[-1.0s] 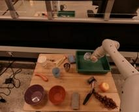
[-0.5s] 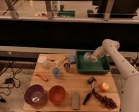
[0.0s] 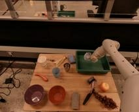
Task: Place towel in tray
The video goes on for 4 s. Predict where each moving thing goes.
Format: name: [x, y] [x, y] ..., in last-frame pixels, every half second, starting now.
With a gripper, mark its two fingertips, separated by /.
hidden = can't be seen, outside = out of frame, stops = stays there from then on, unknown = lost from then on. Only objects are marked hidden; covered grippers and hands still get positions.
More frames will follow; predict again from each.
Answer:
white towel: [90, 57] [90, 57] [90, 57] [90, 57] [90, 57] [90, 59] [89, 64] stops
robot's right gripper: [91, 60]/[92, 56] [91, 60]/[92, 56] [91, 60]/[92, 56] [91, 60]/[92, 56] [91, 60]/[92, 56] [90, 63]/[93, 53] stops

